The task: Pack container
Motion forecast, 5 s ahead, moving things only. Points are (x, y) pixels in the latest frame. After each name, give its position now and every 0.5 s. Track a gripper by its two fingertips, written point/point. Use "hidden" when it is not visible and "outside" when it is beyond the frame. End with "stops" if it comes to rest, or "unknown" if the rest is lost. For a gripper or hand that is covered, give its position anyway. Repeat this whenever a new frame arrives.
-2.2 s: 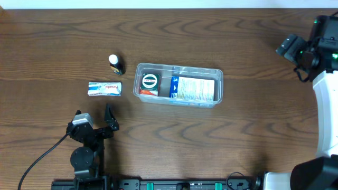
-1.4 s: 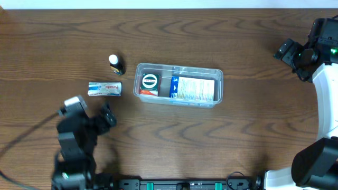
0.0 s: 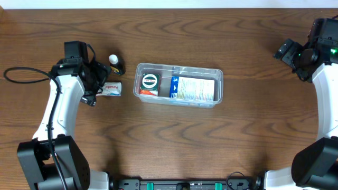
white Panadol box: (105, 89) (105, 89) (105, 90) (104, 93) (101, 97) (98, 100) (98, 104) hidden hidden hidden (204, 87)
left gripper: (89, 101)/(107, 75) (93, 101)/(107, 76) (97, 100)/(107, 80) (98, 99)/(106, 85) (94, 101)/(105, 90) (91, 104)/(104, 95) (95, 104)/(108, 96) (130, 82)/(132, 70) (160, 74)/(158, 60) (185, 86)/(185, 72) (200, 95)/(201, 80)

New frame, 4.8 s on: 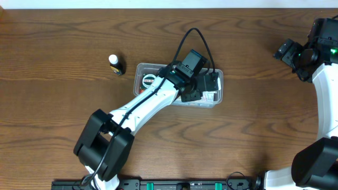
left gripper: (200, 94)/(201, 80) (200, 95)/(201, 81) (200, 95)/(200, 80) (200, 95)/(199, 77) (191, 81)/(185, 60) (140, 74)/(150, 56) (102, 66)/(124, 49) (97, 62)/(120, 44) (99, 66)/(122, 47) (103, 67)/(121, 52) (106, 67)/(120, 57)

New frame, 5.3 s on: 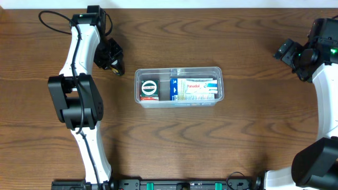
dark bottle with white cap: (117, 65) (117, 65) (116, 68) (131, 73) (147, 79) (162, 84) stops
left gripper: (109, 68)/(120, 59) (110, 66)/(119, 60) (109, 69)/(117, 63) (125, 73)/(134, 69) (141, 78)/(150, 75) (157, 82)/(166, 81) (158, 83)/(167, 82) (158, 84)/(167, 84) (155, 86)/(171, 85) (154, 84)/(172, 84) (144, 94)/(156, 82)

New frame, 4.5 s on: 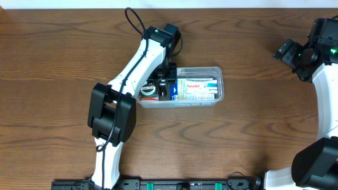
left gripper: (154, 84)/(172, 84) (144, 94)/(156, 82) (135, 103)/(139, 80) (62, 90)/(95, 85) (59, 89)/(99, 86) (77, 99)/(111, 99) (81, 106)/(113, 104) stops
right gripper: (276, 56)/(299, 75) (276, 56)/(299, 75) (276, 56)/(299, 75) (276, 56)/(299, 75) (276, 56)/(299, 75) (276, 56)/(299, 75) (276, 56)/(299, 75) (276, 56)/(299, 75) (276, 56)/(299, 75) (276, 56)/(299, 75) (265, 54)/(291, 69)

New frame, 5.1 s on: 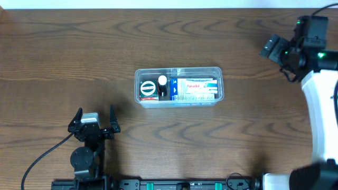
right gripper: (262, 53)/(289, 68) (252, 57)/(285, 55) (246, 83)/(278, 79) (241, 104)/(271, 100) (240, 107)/(270, 103) stops

